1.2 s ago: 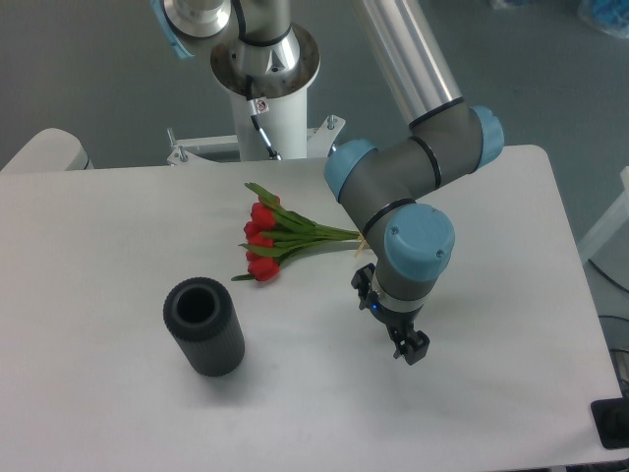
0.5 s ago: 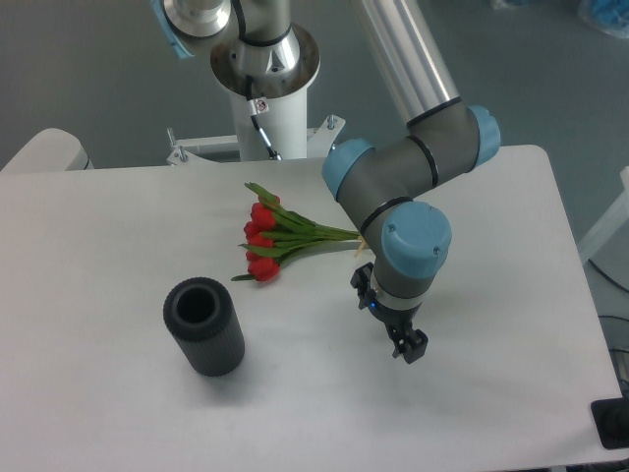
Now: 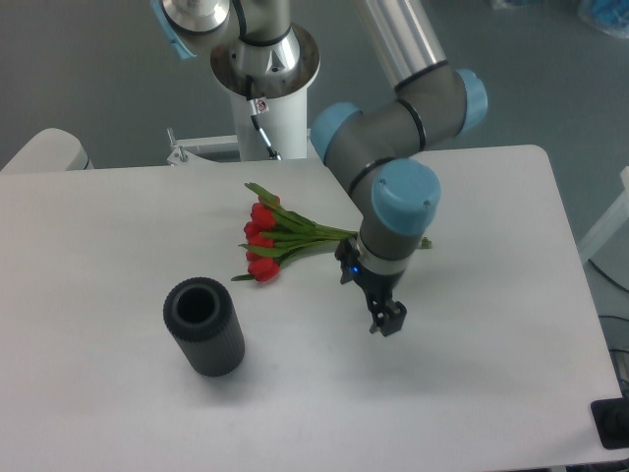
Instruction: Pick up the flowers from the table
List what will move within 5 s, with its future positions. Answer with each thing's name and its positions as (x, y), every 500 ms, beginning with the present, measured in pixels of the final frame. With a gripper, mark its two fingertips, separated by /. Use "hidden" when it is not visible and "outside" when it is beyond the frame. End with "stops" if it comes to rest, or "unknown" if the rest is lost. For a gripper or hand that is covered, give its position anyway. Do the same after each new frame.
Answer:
bouquet of red tulips: (300, 237) (300, 237) (300, 237) (300, 237) (300, 237) (301, 239) (313, 252) (340, 278) (366, 305) (365, 337) (358, 366)
gripper: (375, 329)/(347, 285) (341, 289)/(321, 244) (335, 268)/(324, 223) (337, 256)/(331, 212) (330, 253)/(325, 209) (328, 253)/(324, 221) (338, 249)/(336, 240) (368, 255)/(367, 250) (401, 296)/(399, 291) (394, 334)/(391, 329) (387, 351)/(383, 347)

